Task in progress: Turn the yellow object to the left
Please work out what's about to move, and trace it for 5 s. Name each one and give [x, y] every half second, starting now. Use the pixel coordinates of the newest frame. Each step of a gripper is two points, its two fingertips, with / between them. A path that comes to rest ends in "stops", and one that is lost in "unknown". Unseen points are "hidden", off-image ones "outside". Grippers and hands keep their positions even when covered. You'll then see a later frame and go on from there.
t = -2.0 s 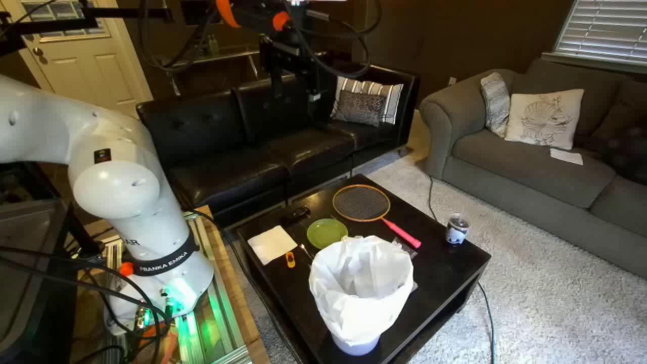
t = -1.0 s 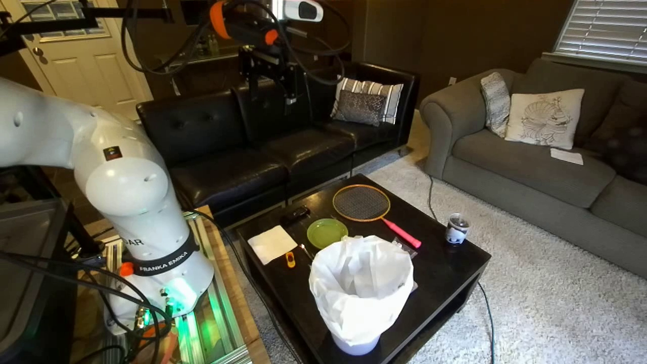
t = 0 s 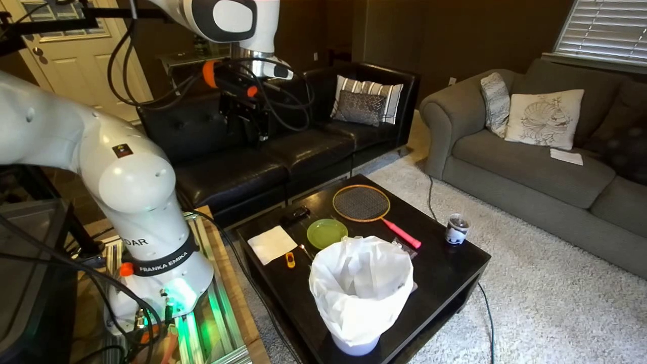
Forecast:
gripper: [261, 147]/[234, 134] [258, 148]/[232, 135] [250, 154]/[227, 142] [254, 184]/[234, 171] [254, 187]/[236, 174] [258, 189]/[241, 177] [259, 204]/[243, 194] [266, 218]/[252, 207] [273, 228]/[260, 217] [273, 227]/[260, 216] [274, 233]/[268, 220]

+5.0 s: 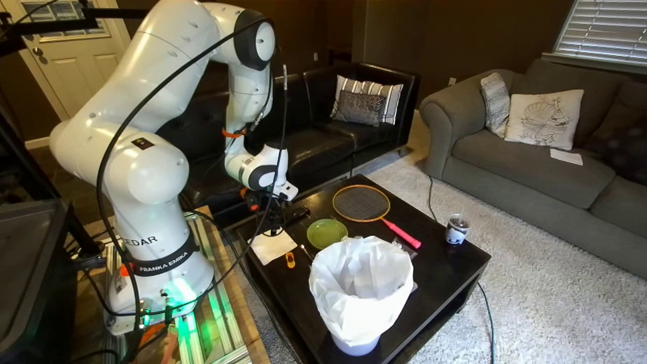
gripper: [274, 233]/[268, 220] [274, 241]/[273, 227] [280, 249]/[284, 234] [281, 256]/[288, 242] [282, 256]/[290, 242] [282, 261]/[295, 249] [280, 262]/[295, 251] [281, 263]/[297, 252] [284, 266]/[300, 256] [292, 261]/[300, 257] [293, 261]/[298, 257]

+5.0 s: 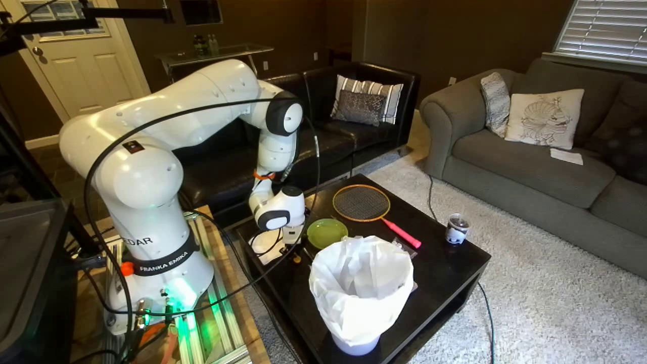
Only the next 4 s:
gripper: [293, 261]/[298, 257] [292, 262]/[295, 256] [291, 262]/[291, 256] [290, 263]/[289, 258] [289, 262]/[287, 257] [290, 263]/[287, 258] [293, 264]/[287, 253] [300, 252]/[291, 238] [300, 236]/[290, 221]

